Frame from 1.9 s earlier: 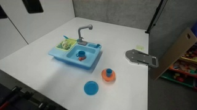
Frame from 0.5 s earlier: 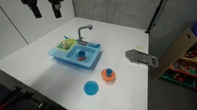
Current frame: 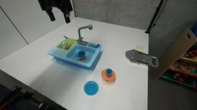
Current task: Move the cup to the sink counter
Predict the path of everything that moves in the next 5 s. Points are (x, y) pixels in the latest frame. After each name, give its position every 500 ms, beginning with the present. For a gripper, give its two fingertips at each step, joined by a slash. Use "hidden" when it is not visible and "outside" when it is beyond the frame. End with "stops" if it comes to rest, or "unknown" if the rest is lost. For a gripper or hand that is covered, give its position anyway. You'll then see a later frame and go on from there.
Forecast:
blue cup with handle: (81, 54) (81, 54) (81, 54) (81, 54) (81, 54) (81, 54) (81, 54) (81, 54) (82, 54) (82, 52) (80, 47)
gripper: (68, 23)/(54, 22) (73, 33)/(63, 30) (76, 41)/(67, 38) (79, 47)/(71, 44) (81, 51)/(73, 48) (82, 52)/(74, 49) (83, 52)/(75, 49) (82, 52)/(75, 49) (81, 54)/(77, 52) (81, 51)/(81, 50) (80, 45)/(79, 44)

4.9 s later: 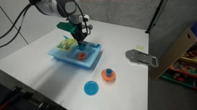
blue cup with handle: (82, 47) (72, 47) (63, 51) (58, 50) (58, 49) (58, 49) (59, 49) (62, 50) stops
gripper: (80, 45)/(80, 45) (72, 44)/(71, 44) (60, 50)/(60, 50) (55, 50)/(55, 50) (55, 48)/(55, 48) (56, 48)/(56, 48) (57, 48)/(57, 48) (59, 49)/(59, 49) (60, 49)/(57, 49) (63, 47)/(55, 46) (64, 42)/(54, 41)

